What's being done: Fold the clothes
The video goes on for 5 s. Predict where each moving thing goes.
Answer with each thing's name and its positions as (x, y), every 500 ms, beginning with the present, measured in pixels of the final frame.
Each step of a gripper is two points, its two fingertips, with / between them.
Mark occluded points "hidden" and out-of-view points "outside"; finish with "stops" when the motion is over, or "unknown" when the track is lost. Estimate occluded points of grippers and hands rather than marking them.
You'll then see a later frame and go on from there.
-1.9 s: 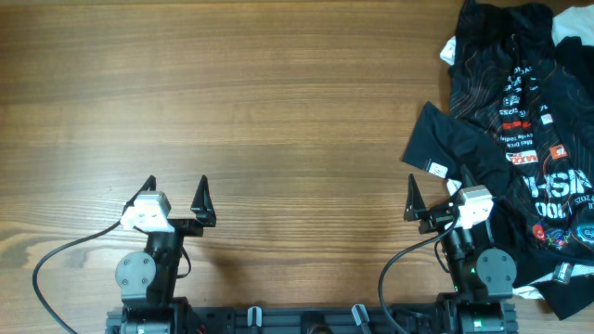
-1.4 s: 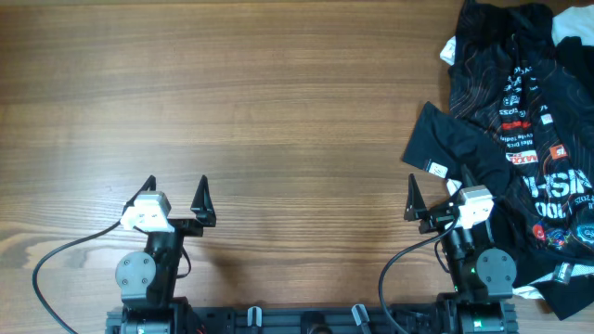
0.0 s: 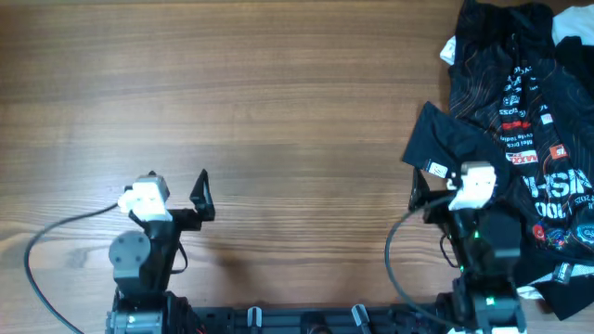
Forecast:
black printed cycling jersey: (524, 139) (524, 139) (517, 137) (483, 129) (460, 128) (455, 130) (455, 130) (423, 124) (367, 122) (306, 126) (295, 127)
robot's left gripper: (154, 173)/(202, 172) (163, 164)/(207, 155) (163, 163)/(207, 154) (168, 154)/(211, 147) (193, 141)/(234, 140) (272, 167)/(303, 174) (259, 151)/(297, 157) (279, 157)/(279, 157) (140, 86)/(141, 86) (211, 170)/(246, 158) (222, 172)/(222, 172)
robot's right gripper: (417, 168)/(468, 165) (418, 132)/(464, 135) (429, 145)/(429, 145) (286, 116)/(286, 116) (355, 113)/(406, 105) (367, 120)/(420, 114) (367, 120)/(419, 114) (367, 118)/(419, 114) (371, 116)/(424, 114) (371, 116)/(424, 114) (374, 120)/(427, 119)

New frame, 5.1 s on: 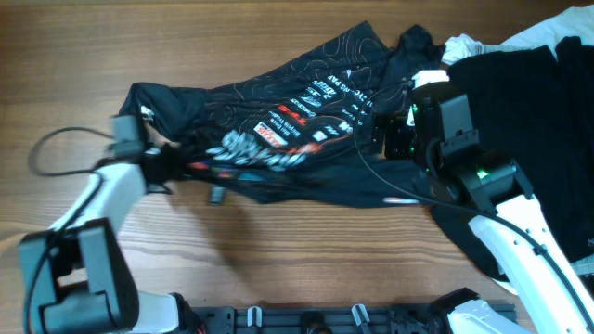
black printed cycling jersey: (292, 127) (213, 135) (208, 136) (200, 139) (200, 139) (200, 139) (216, 123) (245, 97) (273, 70) (287, 83) (294, 103)
robot's left gripper: (175, 167)/(175, 167) (128, 175)/(158, 144) (203, 200)/(221, 187) (135, 207)/(135, 207) (137, 204)/(137, 204) (137, 204)/(137, 203) (127, 175)/(127, 175) (37, 47)/(37, 47) outside outside (207, 193)/(207, 193)
robot's right gripper: (376, 119)/(429, 119) (375, 122)/(427, 123) (375, 122)/(427, 124) (346, 121)/(391, 122) (332, 119)/(360, 124) (334, 116)/(361, 122) (378, 96)/(378, 96) (562, 23)/(562, 23) outside outside (464, 138)/(465, 138)

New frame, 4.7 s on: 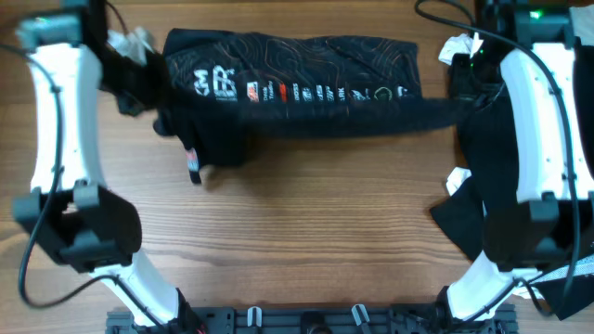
black printed cycling jersey: (292, 93) (295, 112) (297, 120) (297, 114) (296, 107) (295, 100) (295, 100) (295, 99) (295, 98) (288, 103) (277, 109)
robot's left gripper: (181, 100)/(181, 100) (208, 210)/(210, 208) (214, 222)/(222, 219) (177, 163)/(177, 163) (174, 121)/(174, 121) (181, 136)/(201, 123) (184, 163)/(195, 158) (184, 71)/(202, 63) (159, 152)/(190, 135) (169, 154)/(169, 154) (146, 174)/(156, 166)
robot's right gripper: (475, 96)/(476, 96) (462, 181)/(462, 181) (459, 172)/(460, 172) (433, 137)/(433, 137) (428, 104)/(429, 105) (427, 92)/(449, 101) (422, 132)/(443, 140) (422, 132)/(443, 140) (421, 132)/(443, 140) (421, 133)/(443, 141) (404, 141)/(427, 148)

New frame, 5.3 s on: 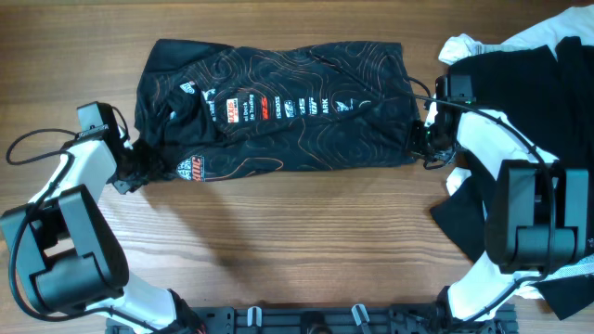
black printed cycling jersey: (277, 109) (296, 120) (297, 121) (297, 121) (297, 121) (293, 130) (286, 146) stops
robot's left gripper: (146, 179)/(159, 168) (150, 191)/(166, 177) (168, 177)/(183, 165) (163, 184)/(176, 174) (151, 185)/(166, 173) (160, 190)/(160, 189) (134, 209)/(139, 205) (136, 117)/(163, 102) (160, 59)/(191, 55) (182, 63)/(185, 63) (181, 75)/(181, 75)
robot's right gripper: (416, 150)/(416, 150) (445, 170)/(446, 171) (446, 170)/(447, 171) (445, 169)/(448, 170) (445, 169)/(449, 170) (446, 176)/(448, 176) (434, 200)/(437, 201) (417, 158)/(452, 170) (412, 153)/(450, 165) (412, 152)/(449, 164) (409, 77)/(442, 85)

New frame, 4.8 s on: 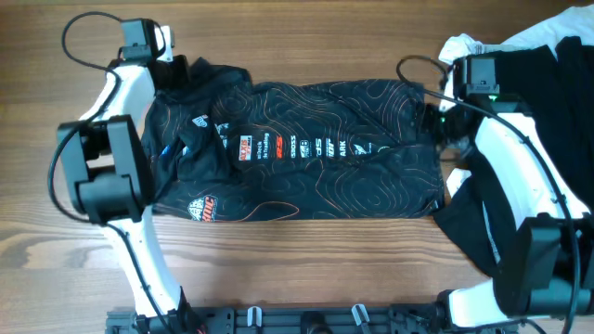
black printed cycling jersey: (286, 148) (286, 148) (286, 150) (286, 167) (286, 177) (286, 179) (286, 179) (286, 179) (289, 177) (307, 166) (286, 169)
robot's left gripper: (184, 75)/(184, 75) (182, 85)/(183, 85) (183, 90)/(183, 90) (158, 117)/(158, 117) (156, 154)/(156, 154) (158, 180)/(159, 180) (147, 173)/(166, 164) (147, 161)/(172, 148) (146, 160)/(173, 147) (129, 161)/(157, 143) (137, 155)/(165, 137)
robot's right gripper: (412, 122)/(447, 133) (403, 76)/(432, 88) (422, 87)/(422, 87) (444, 119)/(445, 120) (450, 163)/(451, 163) (454, 173)/(458, 173) (440, 165)/(455, 168) (415, 165)/(444, 169) (410, 170)/(416, 171) (442, 121)/(443, 122) (368, 128)/(369, 128)

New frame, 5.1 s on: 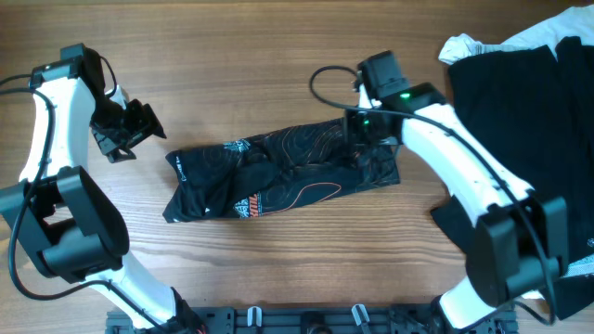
black printed cycling jersey: (280, 171) (277, 173) (277, 173) (277, 173) (282, 172) (259, 170) (190, 167) (238, 167) stops
robot's left gripper: (138, 155)/(165, 137) (138, 155)/(165, 137) (137, 155)/(165, 137) (136, 158)/(167, 138) (169, 187)/(202, 176) (208, 182)/(209, 181) (121, 149)/(121, 149) (254, 139)/(257, 139) (252, 140)/(278, 140) (179, 132)/(205, 119) (191, 149)/(216, 136)
robot's right gripper: (353, 132)/(355, 132) (303, 147)/(323, 145) (316, 152)/(333, 150) (302, 173)/(318, 168) (340, 138)/(368, 136) (341, 139)/(370, 138) (370, 132)/(399, 134) (370, 133)/(400, 135) (366, 133)/(399, 134) (262, 161)/(286, 146) (274, 176)/(276, 176)

